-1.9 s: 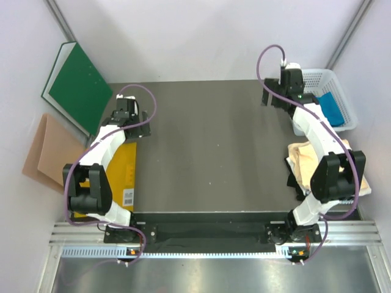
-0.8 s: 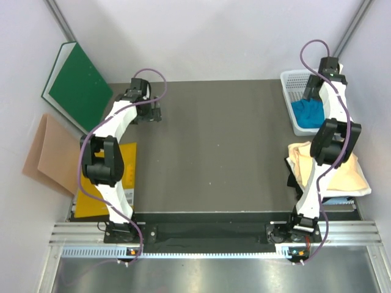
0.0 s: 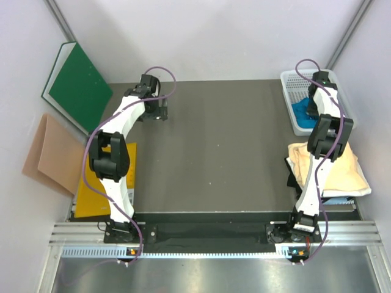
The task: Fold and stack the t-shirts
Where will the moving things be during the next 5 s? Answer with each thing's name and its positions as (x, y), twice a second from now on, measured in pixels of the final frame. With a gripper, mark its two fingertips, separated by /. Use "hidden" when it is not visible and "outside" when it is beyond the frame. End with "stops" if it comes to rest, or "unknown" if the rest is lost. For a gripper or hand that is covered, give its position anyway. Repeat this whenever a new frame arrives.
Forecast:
teal t-shirt: (318, 112) (308, 106) (265, 100) (205, 127) (183, 135) (203, 165) (203, 166) (203, 166) (202, 166) (209, 165) (215, 165)
robot's left gripper: (143, 121)/(163, 120) (145, 121)/(165, 121) (141, 121)/(161, 120) (131, 119)/(151, 117) (130, 121)/(150, 117) (132, 122)/(152, 118) (144, 136)/(164, 135) (151, 151)/(170, 151) (161, 162)/(161, 162) (155, 155)/(170, 156) (156, 165)/(170, 166)
robot's right gripper: (316, 120)/(316, 120) (334, 78)/(335, 78) (246, 65)/(246, 65) (175, 128)/(175, 128) (239, 63)/(239, 63) (250, 135)/(271, 136) (214, 118)/(232, 116) (219, 154)/(231, 150) (235, 144)/(235, 144) (278, 143)/(278, 143) (239, 138)/(258, 135)

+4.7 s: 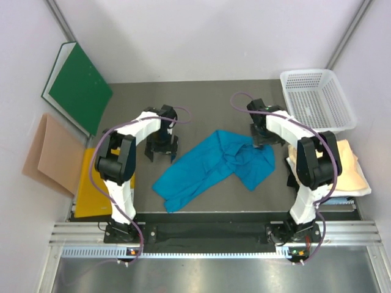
teal t-shirt: (214, 165) (216, 165) (216, 162) (213, 153) (212, 149) (218, 148) (218, 148) (218, 148) (215, 147) stops
robot's left gripper: (153, 161)/(171, 162) (157, 169)/(171, 170) (168, 170)/(168, 170) (157, 158)/(157, 158) (148, 130)/(166, 134) (141, 150)/(161, 148) (145, 153)/(158, 146) (151, 150)/(151, 150) (149, 129)/(149, 129) (147, 117)/(162, 109) (149, 129)/(156, 124)
robot's right gripper: (263, 148)/(281, 145) (234, 142)/(252, 139) (226, 157)/(231, 157) (234, 138)/(234, 138) (254, 129)/(254, 129) (267, 125)/(267, 125) (267, 125)/(267, 125) (267, 125)/(267, 125) (266, 125)/(266, 125) (265, 125)/(265, 125) (264, 129)/(264, 129)

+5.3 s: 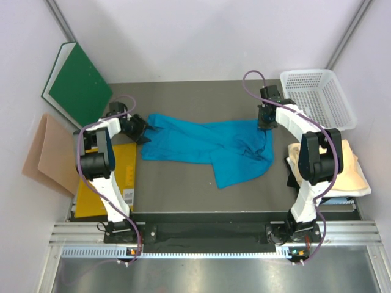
robot's left gripper: (151, 140)/(157, 130) (152, 129)/(155, 120) (153, 121)/(155, 115) (152, 122)/(156, 114) (158, 124)/(159, 124) (154, 114)/(154, 114) (147, 107)/(147, 107) (148, 112)/(148, 112) (149, 116)/(149, 116) stops
robot's right gripper: (263, 129)/(263, 129) (263, 129)/(263, 129) (263, 129)/(263, 129) (262, 130)/(263, 130) (262, 132)/(262, 132) (266, 125)/(266, 125) (257, 112)/(276, 114) (247, 135)/(264, 138) (248, 151)/(257, 153) (250, 155)/(254, 156) (250, 154)/(255, 156)

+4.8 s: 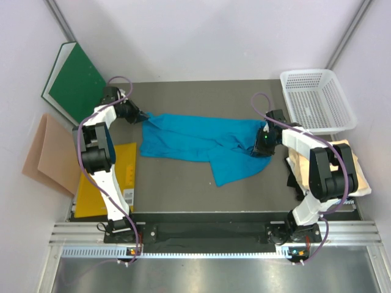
teal t-shirt: (210, 142) (210, 142) (210, 143) (205, 125) (222, 109) (200, 119) (191, 135) (193, 139) (194, 139) (194, 145) (191, 150)
robot's left gripper: (149, 117)/(149, 117) (150, 117)/(150, 117) (147, 116)/(147, 116) (130, 78)/(130, 78) (99, 60)/(99, 60) (88, 50)/(88, 50) (135, 91)/(135, 91) (142, 92)/(142, 92) (136, 103)/(136, 103) (135, 116)/(135, 116) (126, 128)/(141, 119)
robot's right gripper: (252, 154)/(256, 156) (251, 152)/(251, 152) (259, 124)/(259, 124) (270, 84)/(270, 84) (327, 73)/(327, 73) (347, 52)/(348, 52) (258, 83)/(258, 83) (251, 78)/(251, 78) (247, 85)/(247, 85) (249, 102)/(249, 102) (245, 149)/(246, 149)

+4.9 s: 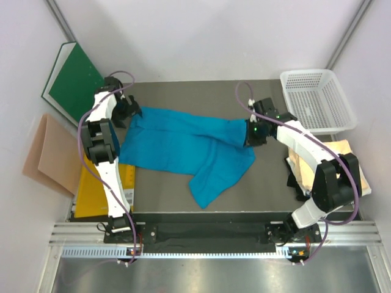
teal t-shirt: (191, 150) (191, 150) (190, 150) (193, 146) (204, 137) (212, 133) (212, 133) (211, 132) (210, 128) (210, 124) (211, 120)
robot's left gripper: (126, 127)/(141, 118) (125, 131)/(140, 121) (125, 121)/(140, 112) (128, 121)/(143, 112) (132, 118)/(147, 109) (137, 139)/(153, 130) (138, 156)/(152, 148) (145, 158)/(146, 158) (143, 152)/(143, 152) (144, 129)/(144, 129) (150, 123)/(150, 123)
robot's right gripper: (244, 145)/(245, 145) (243, 145)/(259, 146) (240, 140)/(255, 141) (244, 126)/(244, 126) (256, 108)/(256, 108) (253, 112)/(273, 115) (246, 171)/(262, 180) (240, 174)/(242, 176) (239, 162)/(239, 162) (244, 128)/(244, 129) (247, 109)/(247, 109)

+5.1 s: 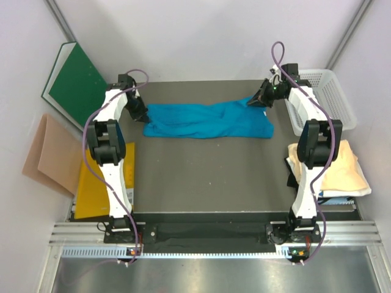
teal t-shirt: (211, 120) (212, 118) (213, 118) (213, 118) (213, 118) (210, 117) (205, 118) (204, 127) (207, 140) stops
robot's left gripper: (150, 122)/(150, 122) (148, 122)/(152, 119) (142, 131)/(157, 121) (139, 125)/(154, 115) (144, 118)/(158, 108) (151, 115)/(153, 113) (152, 125)/(152, 125) (161, 169)/(161, 169) (150, 183)/(170, 179) (159, 171)/(178, 166) (177, 175)/(177, 175)
robot's right gripper: (247, 105)/(247, 105) (257, 100)/(257, 100) (255, 97)/(255, 97) (256, 97)/(271, 106) (252, 142)/(262, 159) (237, 119)/(243, 134) (235, 112)/(236, 113) (233, 101)/(234, 102) (237, 112)/(250, 124) (216, 152)/(230, 162) (229, 147)/(243, 158)

